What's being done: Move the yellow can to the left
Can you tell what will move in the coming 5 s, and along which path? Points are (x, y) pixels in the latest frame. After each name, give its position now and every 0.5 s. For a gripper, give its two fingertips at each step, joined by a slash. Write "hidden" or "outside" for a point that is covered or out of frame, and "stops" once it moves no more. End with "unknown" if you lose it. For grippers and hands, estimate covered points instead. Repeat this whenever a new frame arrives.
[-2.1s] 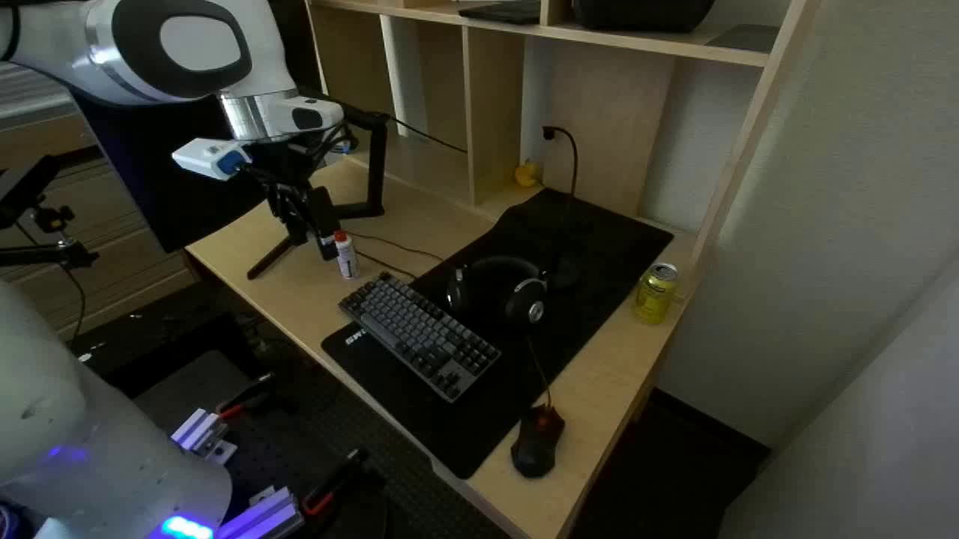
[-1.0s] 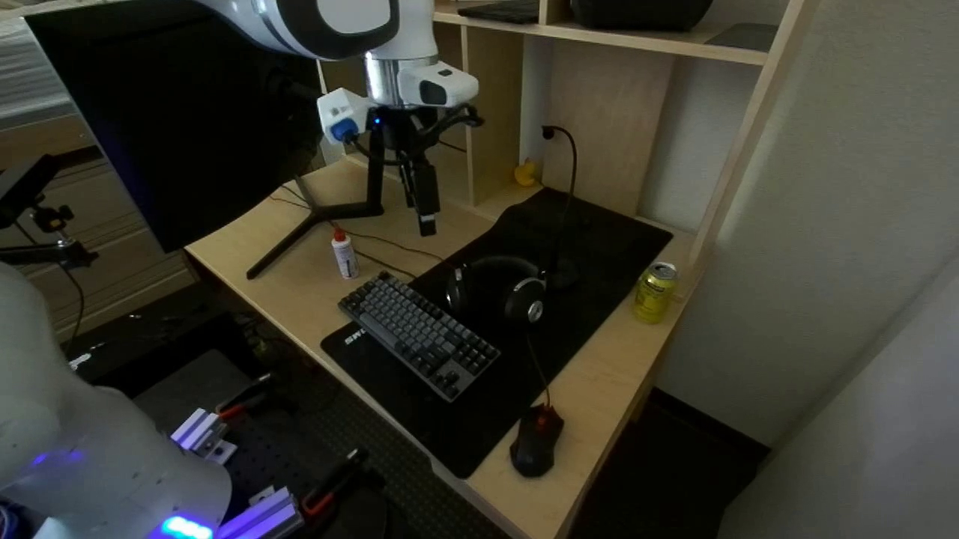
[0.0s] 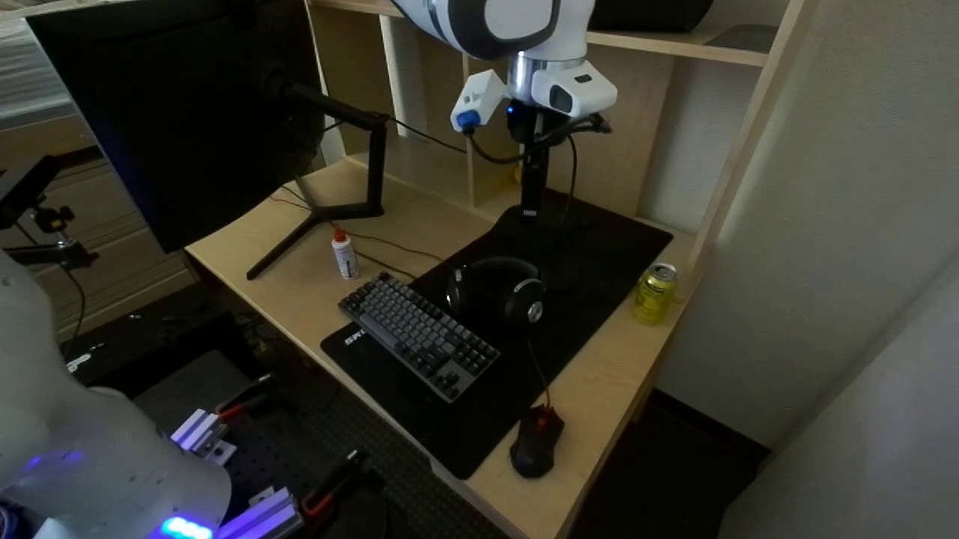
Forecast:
gripper: (531, 225)/(532, 193) (543, 229)/(553, 199) (589, 221)/(612, 194) (591, 229)/(621, 206) (604, 237)/(640, 220) (606, 242)/(644, 228) (624, 266)/(667, 256) (624, 270)/(668, 263) (640, 273)/(687, 269) (636, 276)/(683, 273) (631, 282)/(677, 281)

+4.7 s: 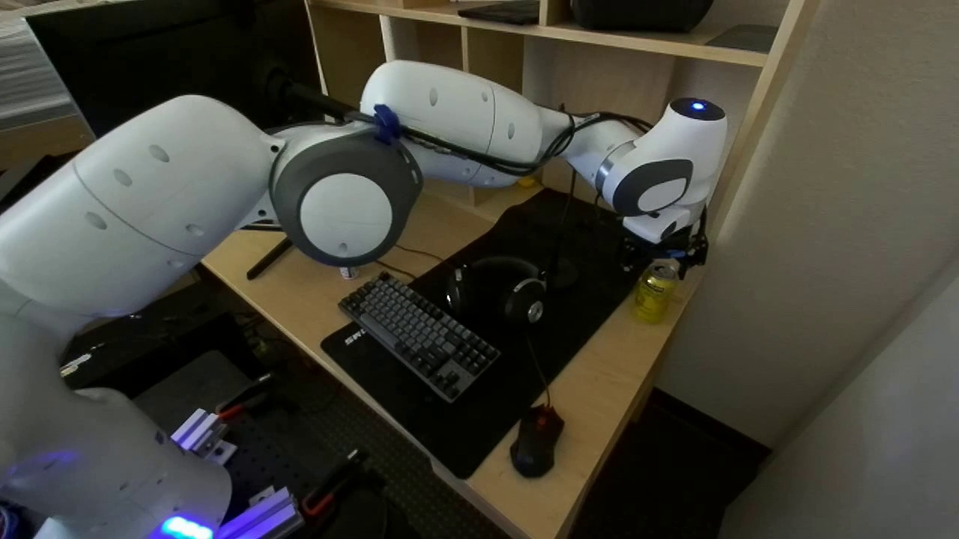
yellow can: (655, 293) (652, 291) (653, 290) (652, 290) (650, 290) (663, 272) (673, 241) (657, 231) (624, 174) (609, 158) (572, 145)
gripper: (632, 278)/(679, 277) (629, 284)/(675, 284) (633, 279)/(679, 280) (633, 282)/(677, 282) (639, 284)/(672, 284) (649, 268)/(683, 264) (661, 238)/(694, 228) (644, 236)/(673, 224) (614, 165)/(634, 145) (605, 142)/(616, 118) (574, 147)/(579, 123)

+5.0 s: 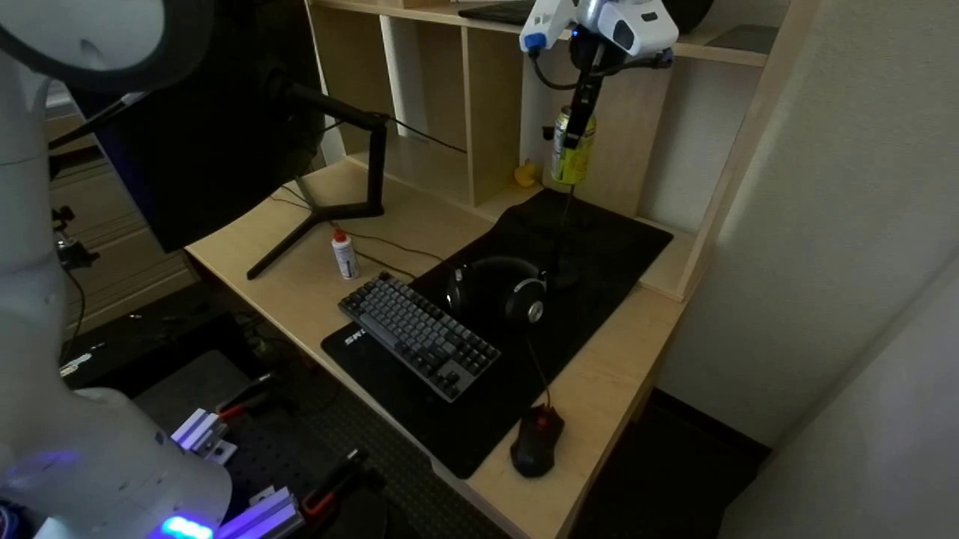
yellow can: (572, 145) (535, 160) (503, 178) (495, 198) (486, 202) (453, 199) (430, 200) (432, 207) (437, 211) stops
gripper: (574, 147)/(579, 123) (515, 169)/(510, 144) (511, 178)/(503, 153) (500, 203)/(487, 184) (493, 205)/(480, 186) (435, 196)/(419, 179) (433, 197)/(418, 181) (438, 210)/(426, 195) stops

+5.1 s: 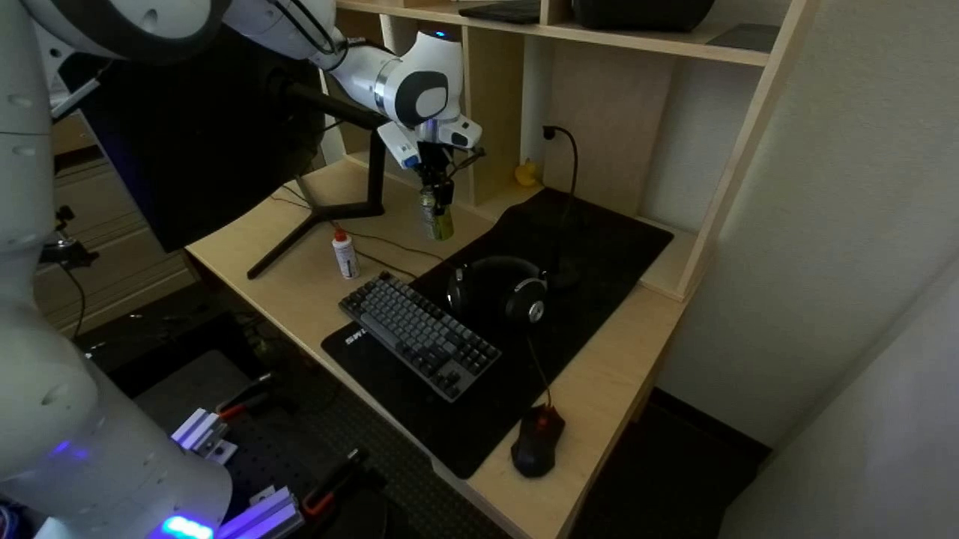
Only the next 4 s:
yellow can: (437, 213) (434, 202) (424, 157) (438, 188) (445, 204) (448, 213) stops
gripper: (440, 214)/(428, 199) (438, 202)/(425, 187) (428, 157)/(413, 142) (440, 191)/(428, 176) (447, 203)/(435, 188) (453, 223)/(443, 208) (454, 221)/(445, 206) (450, 226)/(437, 205) (452, 218)/(439, 198)

